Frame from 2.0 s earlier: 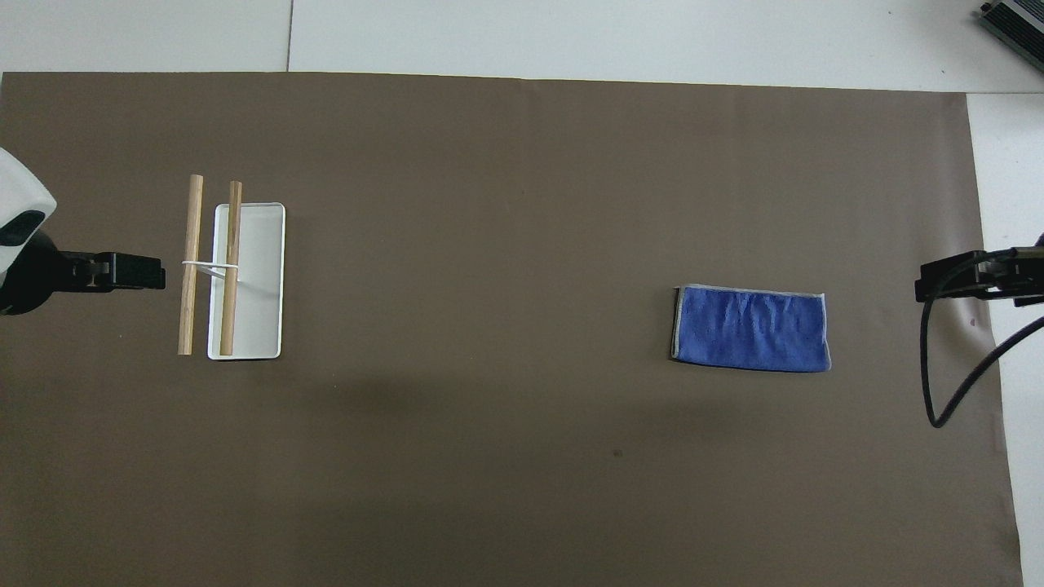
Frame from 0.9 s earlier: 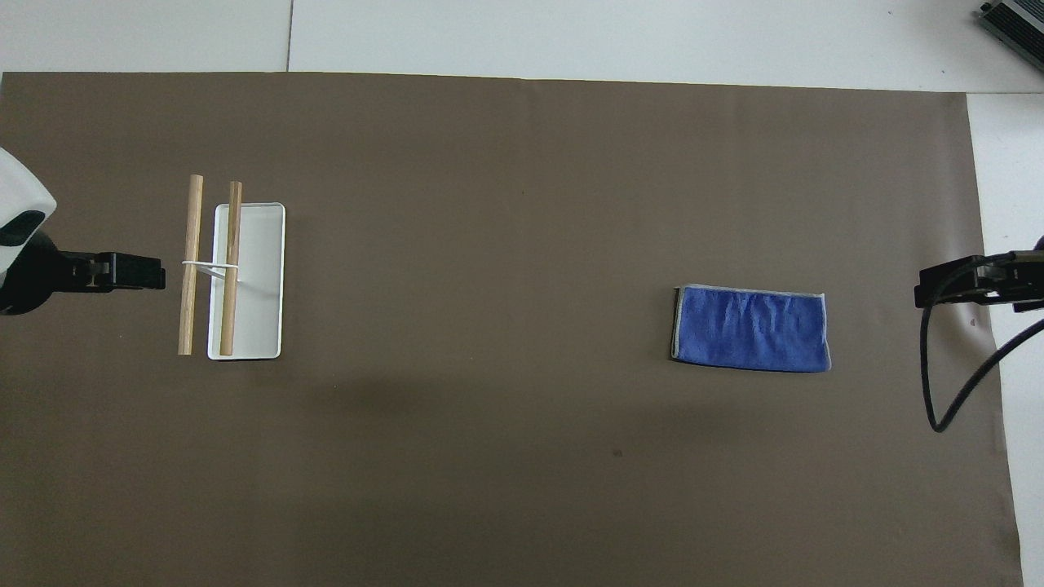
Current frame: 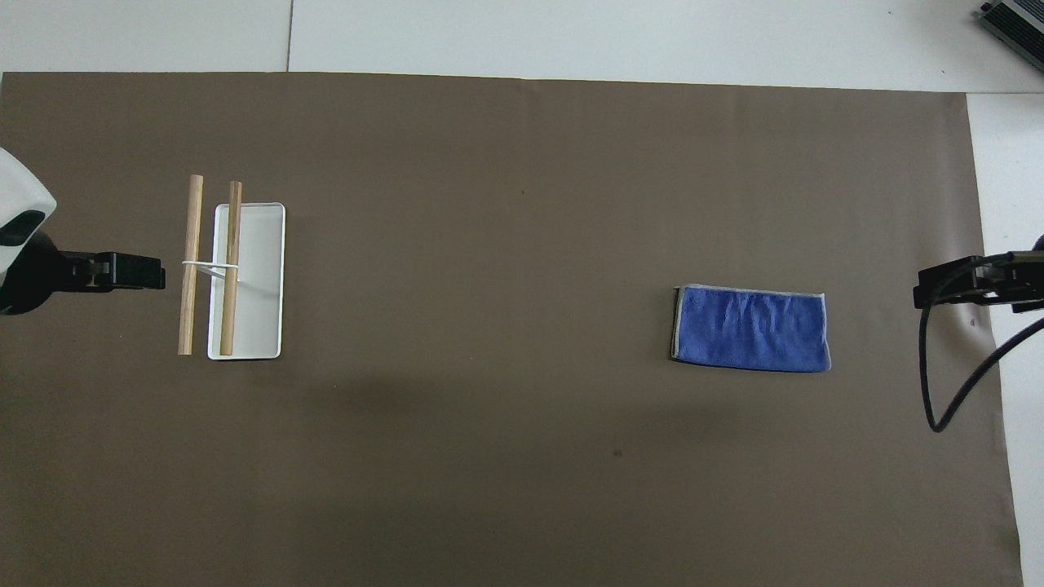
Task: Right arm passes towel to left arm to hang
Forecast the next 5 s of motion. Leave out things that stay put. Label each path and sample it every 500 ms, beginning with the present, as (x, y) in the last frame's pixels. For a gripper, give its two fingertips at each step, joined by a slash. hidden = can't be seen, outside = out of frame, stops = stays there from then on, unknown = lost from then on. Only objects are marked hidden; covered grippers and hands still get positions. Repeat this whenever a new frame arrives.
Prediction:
blue towel: (752, 328) (752, 328) (752, 328) (752, 328) (752, 328) (752, 328) (752, 328) (750, 326) (740, 316) (711, 283) (645, 244)
robot's left gripper: (157, 277)/(72, 281) (157, 277)/(72, 281) (157, 277)/(72, 281) (157, 277)/(72, 281) (157, 277)/(72, 281) (157, 277)/(72, 281) (157, 277)/(72, 281) (157, 278)/(72, 281) (171, 260)/(93, 282) (187, 188)/(150, 252) (271, 158)/(256, 238)
robot's right gripper: (1014, 302)/(921, 297) (1012, 303)/(920, 299) (997, 308)/(908, 304) (918, 299)/(842, 297) (844, 306)/(780, 307) (809, 316)/(751, 316) (793, 320)/(739, 321) (770, 320)/(755, 319) (758, 307)/(755, 306) (740, 273)/(737, 273) (664, 241)/(661, 238)

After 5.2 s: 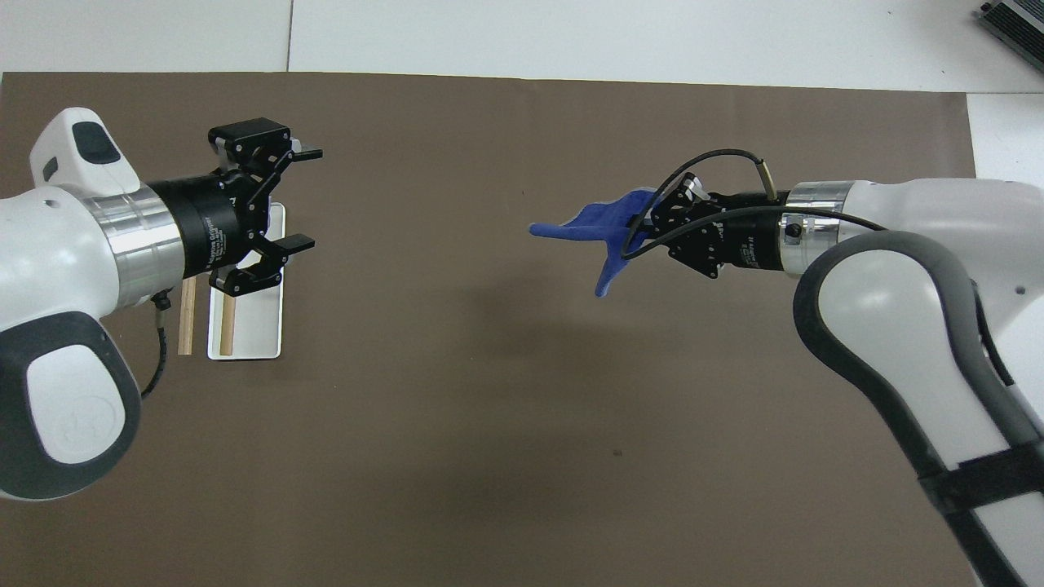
blue towel: (610, 228) (525, 231) (494, 241) (493, 251) (495, 246) (491, 247) (491, 248) (492, 251) (459, 266) (362, 238) (266, 231)
robot's left gripper: (314, 151)/(308, 234) (404, 152)/(409, 223) (432, 147)/(438, 219) (446, 164)/(449, 235) (444, 190)/(441, 259) (454, 198)/(449, 266) (461, 217)/(458, 250) (460, 234)/(460, 236) (456, 231)/(455, 233) (353, 189)/(352, 190) (231, 173)/(231, 174)
robot's right gripper: (624, 227)/(623, 224) (549, 229)/(548, 226) (518, 240)/(516, 236) (515, 242)/(514, 238) (520, 238)/(519, 234) (514, 237)/(513, 233) (514, 237)/(513, 233) (515, 237)/(513, 233) (578, 248)/(553, 203) (728, 223)/(669, 203) (827, 250)/(759, 234)

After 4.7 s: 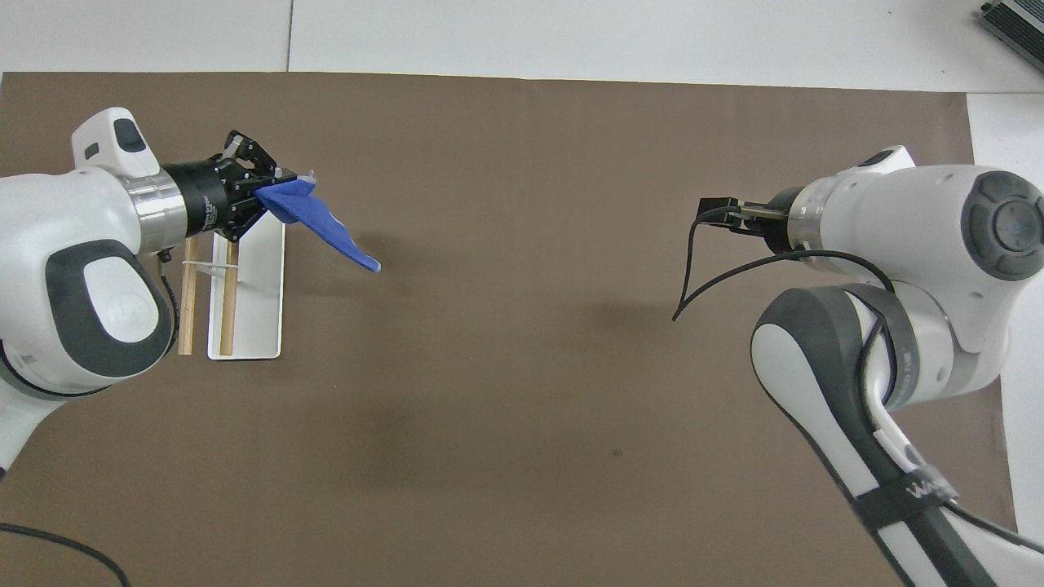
blue towel: (316, 217) (243, 236) (218, 237) (205, 243) (218, 254) (216, 257) stops
robot's left gripper: (289, 174)/(289, 175) (212, 175)/(212, 176) (160, 182)/(159, 183) (128, 201)/(128, 202) (147, 239)/(146, 240) (147, 267)/(147, 268) (151, 260)/(148, 264) (129, 226)/(108, 268) (69, 193)/(43, 237) (38, 198)/outside (95, 221)/(19, 243)
robot's right gripper: (769, 230)/(706, 216) (869, 260)/(796, 242) (966, 276)/(881, 256) (980, 290)/(893, 271) (1010, 291)/(923, 274) (996, 295)/(910, 279) stops

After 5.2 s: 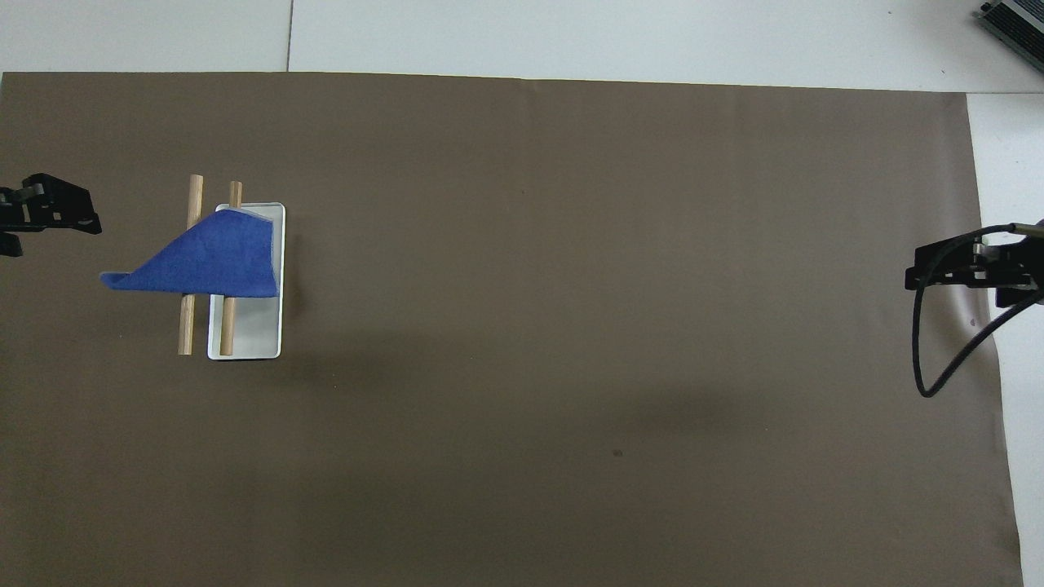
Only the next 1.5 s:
robot's left gripper: (91, 223)/(16, 245) (94, 222)/(7, 247) (114, 228)/(26, 250) (168, 253)/(77, 268)

